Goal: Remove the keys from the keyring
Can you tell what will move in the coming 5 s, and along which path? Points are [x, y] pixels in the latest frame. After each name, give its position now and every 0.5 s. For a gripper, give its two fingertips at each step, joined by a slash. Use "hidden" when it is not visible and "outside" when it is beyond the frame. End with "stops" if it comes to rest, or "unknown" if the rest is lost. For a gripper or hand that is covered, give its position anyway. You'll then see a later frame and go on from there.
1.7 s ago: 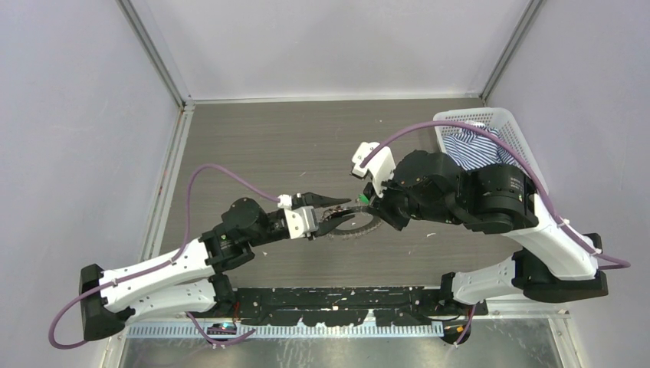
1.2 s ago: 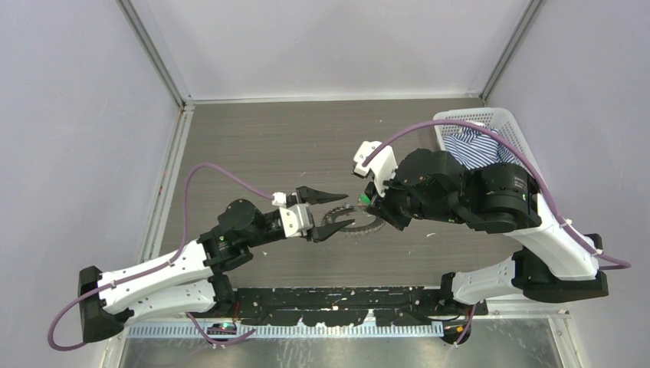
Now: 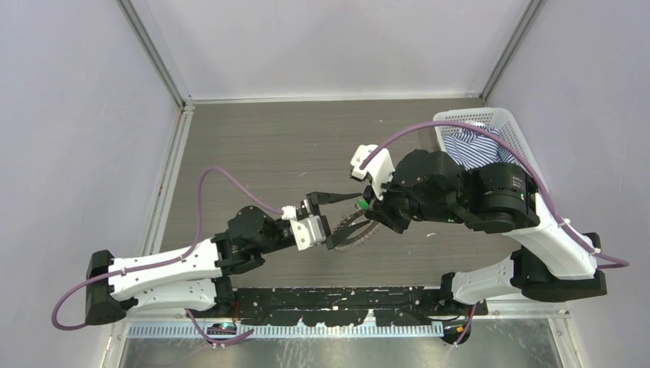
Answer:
large metal keyring with small rings: [355, 228] [352, 223] [351, 219] [351, 217] [357, 222] [360, 226] [360, 228] [353, 220] [349, 222] [346, 217] [344, 215]
robot's left gripper: [363, 196]/[370, 220] [362, 193]/[371, 213] [363, 198]/[369, 211] [364, 199]/[368, 207] [360, 200]/[367, 214] [361, 203]/[369, 217] [363, 204]/[368, 216] [363, 206]/[367, 214] [365, 209]/[367, 213] [363, 205]/[365, 209] [360, 202]/[363, 207]

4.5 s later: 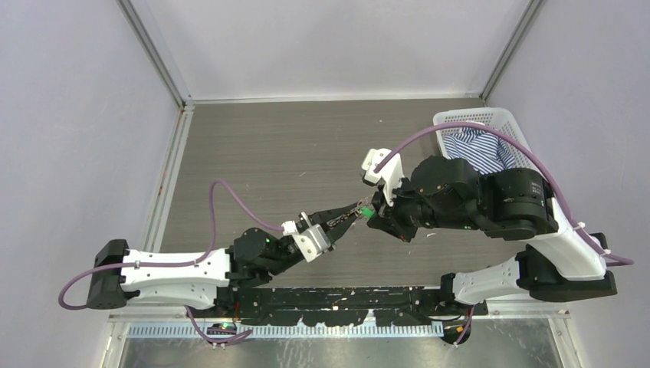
large metal keyring with small rings: [346, 217] [344, 215] [354, 225] [363, 235] [368, 247] [366, 245] [359, 231] stops
robot's left gripper: [363, 205]/[365, 209] [360, 202]/[363, 207] [359, 200]/[369, 219] [361, 204]/[370, 228] [362, 206]/[371, 234] [361, 207]/[370, 236] [366, 205]/[375, 229] [369, 211]/[375, 229] [371, 216]/[374, 224] stops

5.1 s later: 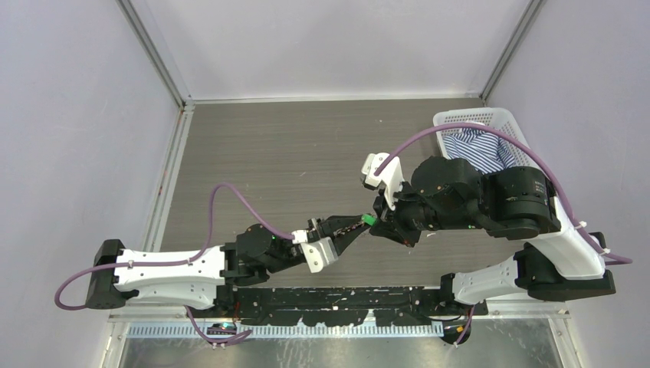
large metal keyring with small rings: [354, 229] [353, 223] [351, 217] [348, 214] [343, 205] stops
green-capped key: [369, 219] [371, 211] [372, 203] [368, 198] [367, 193] [359, 193] [353, 191] [355, 187] [356, 182] [356, 178] [356, 177]
robot's left gripper: [371, 216]/[373, 221] [369, 210]/[372, 214] [367, 202]/[370, 206] [363, 200]/[366, 205] [352, 191]/[355, 194] [340, 183]/[344, 186] [336, 178]/[341, 181] stops
robot's right gripper: [372, 230]/[373, 228] [376, 221]/[377, 220] [378, 210]/[379, 209] [372, 205]/[373, 203] [369, 201]/[371, 200] [360, 201]/[361, 200] [353, 203]/[354, 202] [358, 193]/[359, 192] [359, 190]/[360, 188] stops

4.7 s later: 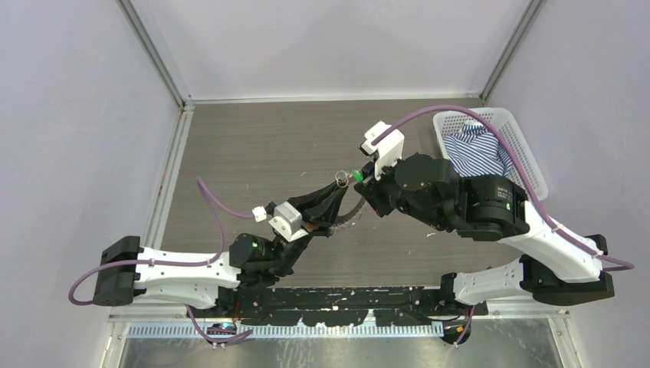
large metal keyring with small rings: [340, 204] [338, 203] [332, 202] [329, 205] [327, 206] [326, 207] [329, 210] [331, 211] [330, 211] [331, 215] [339, 222]
green-capped key: [356, 176] [355, 179] [348, 182] [343, 186] [341, 186] [339, 189] [339, 192] [339, 192] [337, 193] [339, 201] [341, 207]
robot's left gripper: [343, 182]/[346, 185] [341, 176]/[344, 178] [335, 176]/[339, 178] [333, 181]/[337, 183] [338, 187]/[341, 190] [332, 184]/[335, 186] [331, 185]/[347, 198] [335, 186]/[351, 203] [338, 187]/[351, 201] [341, 191]/[349, 200] [343, 196]/[351, 207]
robot's right gripper: [358, 184]/[360, 183] [357, 187]/[359, 186] [349, 193]/[350, 191] [347, 197]/[348, 196] [342, 197]/[343, 196] [341, 201]/[342, 200] [342, 202]/[343, 200] [343, 202]/[344, 201] [341, 206]/[342, 204] [345, 213]/[346, 212] [349, 220]/[350, 219]

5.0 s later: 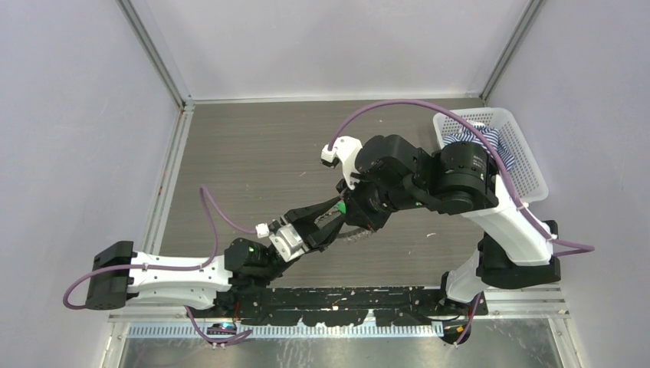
large metal keyring with small rings: [340, 223] [338, 222] [338, 222] [338, 222] [338, 223] [338, 221] [335, 218] [328, 213] [325, 213] [320, 210] [311, 210]
green-capped key: [341, 206] [340, 206] [340, 206] [342, 207] [343, 207] [343, 206] [341, 202] [331, 196] [325, 190] stops
robot's left gripper: [343, 196]/[352, 207] [343, 196]/[352, 208] [343, 197]/[353, 209] [347, 200]/[352, 207] [344, 198]/[354, 210] [345, 199]/[356, 213] [339, 193]/[353, 208] [331, 194]/[350, 212] [310, 188]/[334, 204] [298, 180]/[324, 196] [314, 193]/[337, 213]
robot's right gripper: [349, 220]/[350, 219] [348, 220]/[349, 219] [348, 220]/[349, 219] [349, 220]/[350, 219] [350, 221]/[351, 220] [350, 221]/[351, 220] [348, 214]/[349, 213] [340, 210]/[341, 209] [333, 205]/[334, 203] [333, 198]/[334, 197] [329, 203]/[330, 202]

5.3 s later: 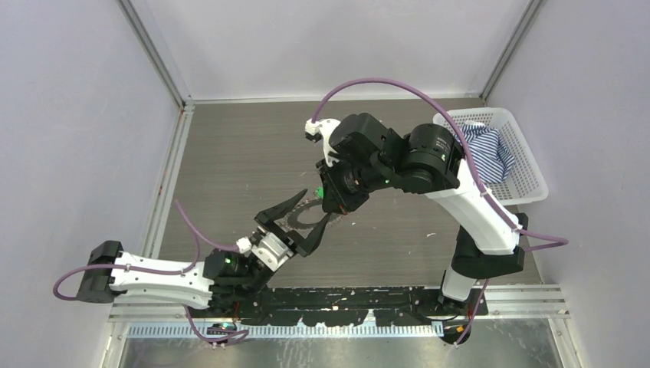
large metal keyring with small rings: [309, 213] [312, 215] [316, 219] [318, 223] [319, 225] [321, 220] [322, 214] [322, 213] [325, 216] [322, 215] [320, 215]
robot's left gripper: [309, 191]/[332, 210] [312, 191]/[333, 211] [315, 192]/[335, 212] [314, 190]/[332, 206] [316, 192]/[333, 207] [313, 188]/[334, 205] [310, 184]/[332, 200] [311, 182]/[333, 197] [319, 187]/[339, 203] [315, 186]/[333, 199] [321, 190]/[340, 206]

